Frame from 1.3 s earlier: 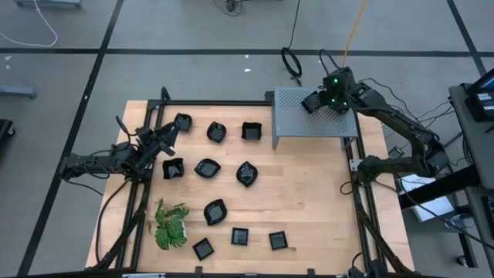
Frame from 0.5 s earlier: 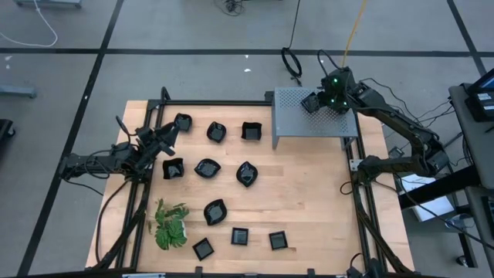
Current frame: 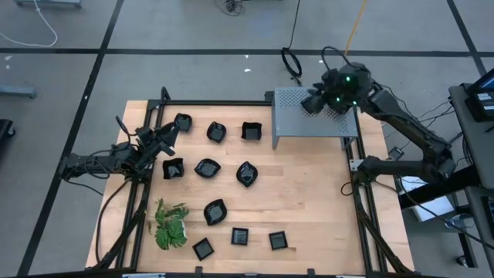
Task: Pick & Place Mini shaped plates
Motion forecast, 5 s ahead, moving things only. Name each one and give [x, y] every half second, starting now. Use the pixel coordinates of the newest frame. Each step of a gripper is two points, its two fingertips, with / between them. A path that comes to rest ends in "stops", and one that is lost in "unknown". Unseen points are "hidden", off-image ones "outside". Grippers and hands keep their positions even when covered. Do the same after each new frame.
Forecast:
black square plate: [278, 240] [278, 240] [278, 240] [278, 240] [277, 243] [276, 225] [273, 160] [289, 135] [305, 111] [311, 102] [312, 104]
robot's right gripper: [306, 91]/[310, 87] [293, 180]/[291, 174] [287, 223]/[283, 217] [279, 233]/[275, 227] [277, 237]/[273, 233] [279, 231]/[279, 231] [282, 140]/[282, 140] [313, 99]/[313, 99] [318, 101]/[318, 101] stops

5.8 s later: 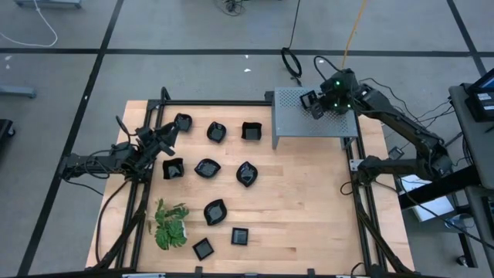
robot's left gripper: [175, 123]/[179, 127] [175, 123]/[179, 127] [175, 123]/[179, 127] [175, 123]/[179, 127] [173, 121]/[177, 125] [168, 117]/[169, 120] [177, 122]/[180, 128] [194, 146]/[198, 155] [191, 170]/[193, 181] [201, 168]/[197, 178] [202, 171]/[201, 176]
robot's right gripper: [315, 101]/[315, 101] [312, 92]/[316, 89] [324, 81]/[330, 78] [318, 88]/[322, 83] [305, 86]/[309, 79] [287, 97]/[290, 91] [286, 94]/[289, 87] [287, 93]/[291, 86] [296, 102]/[299, 95] [296, 110]/[299, 102] [296, 111]/[299, 103]

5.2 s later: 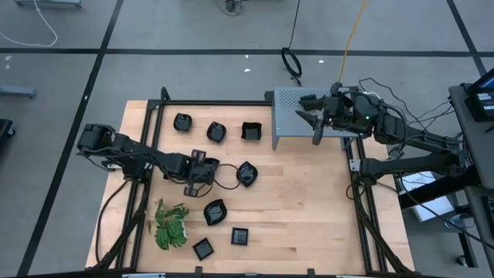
black leaf-shaped plate: [207, 167] [235, 159] [263, 151] [279, 169] [282, 174] stops
robot's left gripper: [203, 174]/[202, 175] [226, 163]/[226, 163] [261, 160]/[261, 160] [277, 179]/[277, 179] [276, 178]/[276, 180] [280, 174]/[280, 180] [256, 163]/[258, 169] [240, 146]/[243, 152] [229, 131]/[233, 137] stops
robot's right gripper: [296, 111]/[299, 103] [296, 111]/[299, 104] [296, 112]/[299, 105] [297, 120]/[299, 113] [297, 121]/[300, 113] [297, 121]/[300, 114] [301, 132]/[303, 126] [288, 160]/[290, 156] [286, 168]/[287, 163] [290, 186]/[288, 180] [286, 180]/[284, 175]

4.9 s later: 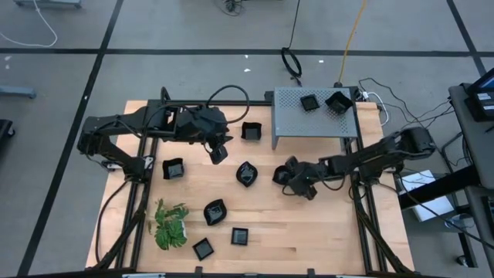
black leaf-shaped plate: [283, 175] [281, 169] [288, 156] [300, 124] [293, 120] stops
robot's left gripper: [229, 130]/[232, 137] [229, 130]/[232, 137] [230, 130]/[232, 137] [229, 121]/[231, 128] [227, 117]/[230, 124] [229, 124]/[232, 131] [229, 150]/[233, 154] [231, 156]/[236, 159] [224, 153]/[227, 157] [210, 142]/[212, 148] [205, 139]/[206, 145]
robot's right gripper: [289, 182]/[285, 177] [284, 178]/[284, 178] [290, 168]/[290, 168] [295, 130]/[295, 130] [287, 126]/[288, 125] [295, 121]/[299, 115] [301, 123]/[304, 117] [291, 145]/[295, 140] [267, 163]/[272, 162] [257, 170]/[262, 170] [251, 174]/[255, 173]

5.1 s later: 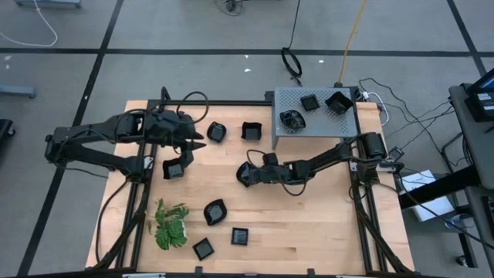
black leaf-shaped plate: [247, 174] [264, 154] [281, 135] [298, 116] [297, 116] [296, 115] [294, 116] [292, 119] stops
robot's left gripper: [204, 138]/[206, 145] [204, 136]/[206, 142] [207, 130]/[209, 135] [213, 121]/[215, 125] [212, 118]/[215, 122] [211, 116]/[214, 121] [211, 116]/[214, 121] [211, 116]/[214, 121] [215, 114]/[219, 119] [235, 129]/[236, 135] [252, 138]/[252, 144]
robot's right gripper: [251, 174]/[255, 174] [249, 174]/[249, 174] [285, 136]/[285, 136] [302, 109]/[302, 109] [302, 107]/[302, 107] [299, 104]/[299, 104] [298, 111]/[298, 111] [293, 108]/[295, 105] [300, 92]/[304, 86] stops

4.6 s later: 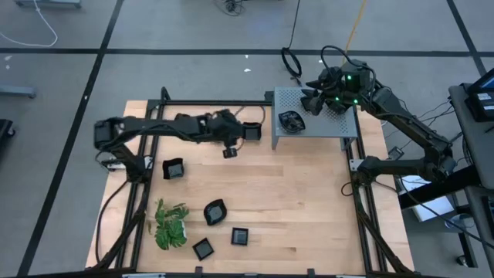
black wavy-edged square plate: [252, 131] [252, 131] [252, 128] [253, 124] [253, 123] [253, 123] [254, 122] [258, 129] [267, 166] [266, 172] [266, 173]
robot's left gripper: [239, 131]/[240, 137] [253, 139]/[253, 144] [249, 137]/[250, 142] [258, 137]/[258, 143] [248, 128]/[248, 134] [245, 125]/[245, 131] [244, 127]/[244, 127] [256, 138]/[256, 138] [264, 181]/[264, 181] stops
robot's right gripper: [302, 90]/[305, 85] [302, 90]/[305, 85] [302, 90]/[305, 85] [302, 91]/[305, 86] [302, 91]/[305, 85] [302, 91]/[305, 85] [302, 90]/[305, 85] [302, 90]/[305, 85] [297, 96]/[300, 90] [292, 106]/[294, 99] [289, 112]/[291, 105]

